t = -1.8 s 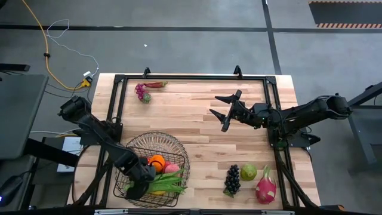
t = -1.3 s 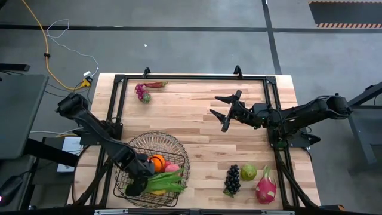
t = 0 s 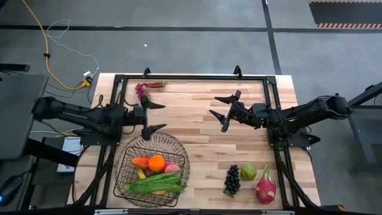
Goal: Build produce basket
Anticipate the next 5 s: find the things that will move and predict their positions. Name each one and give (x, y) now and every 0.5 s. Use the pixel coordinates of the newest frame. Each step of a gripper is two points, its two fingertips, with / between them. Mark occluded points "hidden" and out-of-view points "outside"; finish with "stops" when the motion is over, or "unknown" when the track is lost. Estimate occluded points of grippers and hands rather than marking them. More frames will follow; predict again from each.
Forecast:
robot's right gripper: (209, 110)/(214, 98) (210, 104)/(215, 94) (209, 107)/(214, 96) (209, 107)/(214, 97) (210, 128)/(211, 117) (235, 149)/(240, 140) (245, 167)/(250, 159) (245, 176)/(251, 167) (248, 176)/(254, 167) (248, 181)/(253, 171) (251, 177)/(256, 170)

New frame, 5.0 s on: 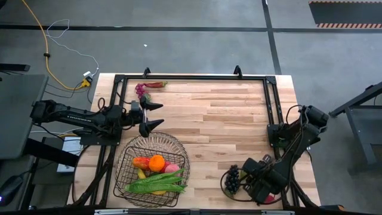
green pear: (248, 173) (247, 173) (247, 173) (242, 168) (236, 163) (228, 157) (215, 144) (199, 130) (197, 131) (193, 134) (185, 142)
robot's left gripper: (163, 106)/(164, 120) (164, 107)/(165, 121) (164, 107)/(166, 121) (164, 107)/(166, 121) (164, 107)/(166, 121) (164, 106)/(165, 121) (165, 112)/(163, 127) (164, 115)/(161, 132) (175, 121)/(173, 137) (175, 122)/(174, 140) (172, 116)/(173, 133)
robot's right gripper: (251, 177)/(256, 170) (248, 177)/(253, 170) (248, 177)/(253, 170) (247, 175)/(252, 170) (249, 175)/(252, 170) (234, 159)/(235, 154) (218, 146)/(219, 141) (208, 135)/(208, 129) (206, 135)/(206, 129) (204, 136)/(204, 131) (202, 141)/(201, 135)

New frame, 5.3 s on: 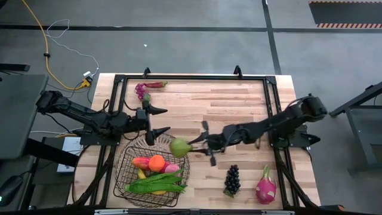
green pear: (180, 148) (173, 153) (166, 159) (165, 164) (169, 161) (170, 161) stops
robot's left gripper: (168, 111)/(170, 127) (168, 112)/(170, 129) (168, 112)/(170, 129) (168, 113)/(170, 129) (168, 113)/(170, 129) (168, 113)/(170, 129) (168, 113)/(170, 129) (169, 114)/(170, 131) (169, 113)/(170, 129) (169, 113)/(170, 129) (157, 98)/(168, 106)
robot's right gripper: (190, 150)/(188, 145) (167, 167)/(165, 162) (166, 168)/(164, 163) (174, 165)/(172, 159) (178, 162)/(176, 157) (178, 162)/(176, 156) (181, 164)/(177, 152) (191, 153)/(188, 141) (215, 131)/(215, 118) stops

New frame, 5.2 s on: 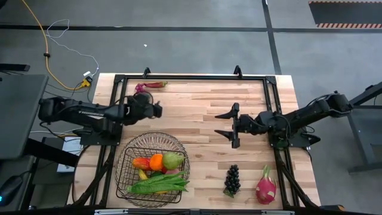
red grape bunch: (143, 93) (143, 93) (143, 93) (143, 93) (143, 93) (144, 94) (148, 96) (154, 99) (162, 114) (165, 127) (161, 140)
robot's left gripper: (147, 97)/(160, 102) (138, 97)/(152, 100) (136, 96)/(149, 99) (139, 97)/(148, 99) (141, 97)/(145, 98) (143, 97)/(143, 97) (146, 93)/(146, 93) (150, 94)/(150, 94) (157, 108)/(157, 108) (158, 119)/(158, 119) (153, 141)/(153, 141)

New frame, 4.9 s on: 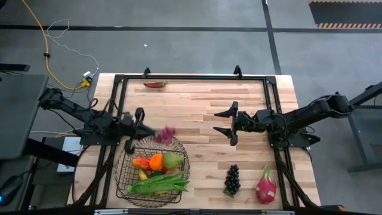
red grape bunch: (164, 135) (151, 158) (137, 181) (138, 176) (138, 173) stops
robot's left gripper: (157, 132)/(157, 132) (128, 176)/(128, 176) (132, 177)/(132, 177) (139, 166)/(139, 166) (135, 169)/(135, 169) (138, 165)/(137, 167) (148, 154)/(143, 162) (158, 114)/(159, 122) (161, 110)/(162, 117) stops

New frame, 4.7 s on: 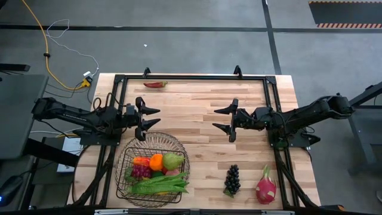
robot's left gripper: (160, 111)/(161, 119) (160, 110)/(161, 118) (160, 110)/(161, 118) (160, 108)/(161, 122) (158, 100)/(162, 111) (153, 87)/(163, 94) (154, 86)/(163, 93) (154, 83)/(164, 89) (154, 85)/(164, 92) (147, 90)/(158, 92) (152, 87)/(156, 88)

